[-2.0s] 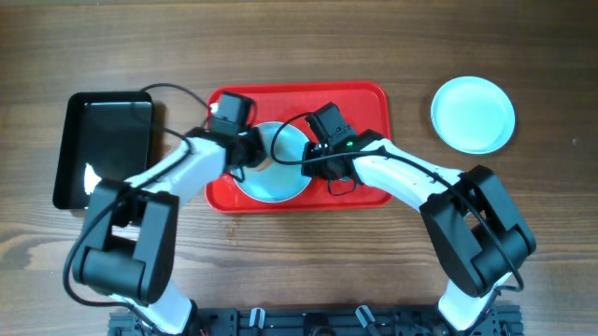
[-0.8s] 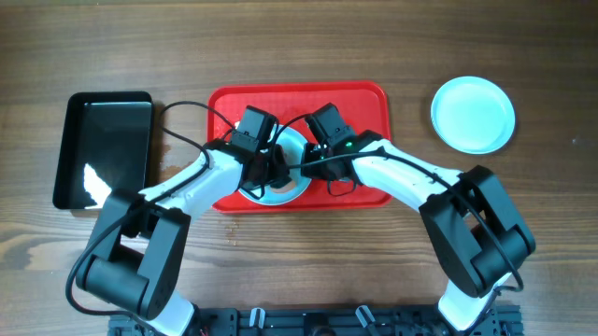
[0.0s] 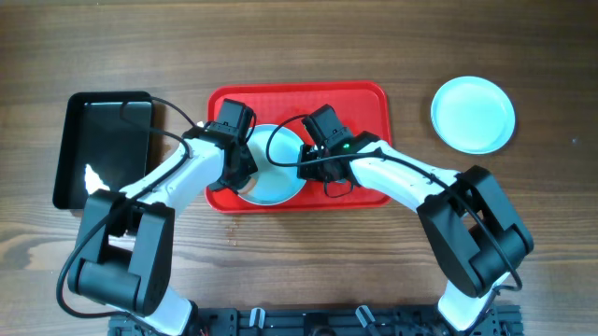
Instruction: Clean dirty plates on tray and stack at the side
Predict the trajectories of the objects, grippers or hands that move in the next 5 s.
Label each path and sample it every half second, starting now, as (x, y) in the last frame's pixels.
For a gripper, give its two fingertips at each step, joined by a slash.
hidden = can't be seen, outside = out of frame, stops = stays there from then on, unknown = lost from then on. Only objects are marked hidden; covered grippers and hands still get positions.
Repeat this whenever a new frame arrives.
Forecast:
light blue plate: (268, 164) (270, 164) (270, 164) (270, 166) (270, 167) (286, 158) (318, 127) (340, 84) (340, 65) (344, 68) (326, 77)
green and orange sponge: (245, 181) (278, 161) (280, 162) (263, 167) (241, 171) stops
robot's left gripper: (234, 173)/(234, 173) (274, 152)/(274, 152) (284, 150)/(284, 150) (251, 155)/(251, 155) (237, 173)/(237, 173) (231, 157)/(231, 157) (234, 158)/(234, 158) stops
robot's right gripper: (308, 170)/(308, 170) (310, 169)/(310, 169) (310, 169)/(311, 169) (310, 169)/(311, 169) (310, 169)/(311, 169) (317, 171)/(318, 171) (369, 108)/(369, 108) (381, 77)/(381, 77) (355, 52)/(356, 52) (357, 54)/(357, 54) (351, 62)/(351, 62)

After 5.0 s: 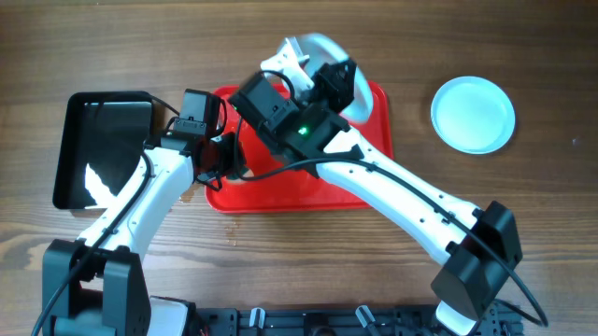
light blue plate: (326, 77) (315, 95) (341, 78) (355, 120) (510, 54) (490, 85) (476, 107) (473, 113) stops
green and orange sponge: (238, 172) (238, 172) (238, 172) (238, 172) (238, 172) (238, 172) (238, 172) (237, 167) (202, 153) (137, 152) (107, 168)
robot's left gripper: (235, 160)/(236, 160) (236, 158)/(236, 158) (236, 159)/(236, 159) (236, 159)/(236, 159) (236, 159)/(236, 159) (235, 160)/(236, 160) (235, 160)/(236, 160) (236, 157)/(236, 157) (199, 127)/(199, 127) (119, 131)/(120, 130) (94, 157)/(116, 127)
robot's right gripper: (351, 62)/(351, 62) (355, 84)/(356, 84) (401, 76)/(401, 76) (403, 114)/(404, 114) (550, 93)/(550, 93) (519, 124)/(519, 124) (505, 124)/(514, 137) (497, 117)/(510, 134) (451, 97)/(465, 117) (385, 113)/(405, 126) (382, 114)/(402, 127)

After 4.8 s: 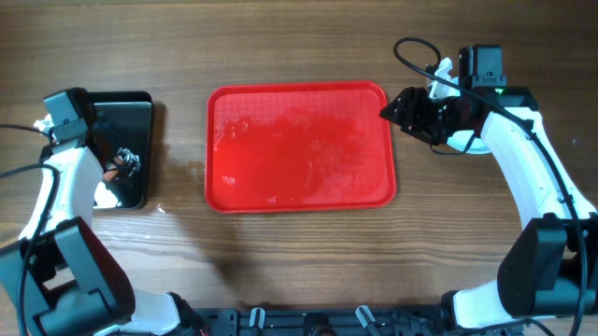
robot's left gripper: (91, 158)/(112, 129) (106, 150)/(124, 123) (114, 175)/(136, 132) stops
robot's right gripper: (382, 114)/(402, 127) (383, 121)/(401, 131) (404, 157)/(422, 162) (415, 192)/(462, 204) (416, 187)/(463, 200) (435, 199)/(480, 201) (424, 172)/(465, 167) (430, 167)/(473, 166) (434, 171)/(486, 170) stops

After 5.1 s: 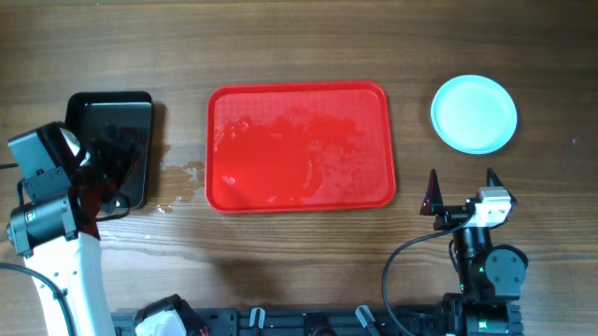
robot's left gripper: (115, 178)/(137, 135) (119, 188)/(151, 154) (158, 194)/(196, 174) (173, 186)/(213, 180) (166, 179)/(210, 179) (162, 179)/(208, 180) (151, 181)/(199, 178) stops

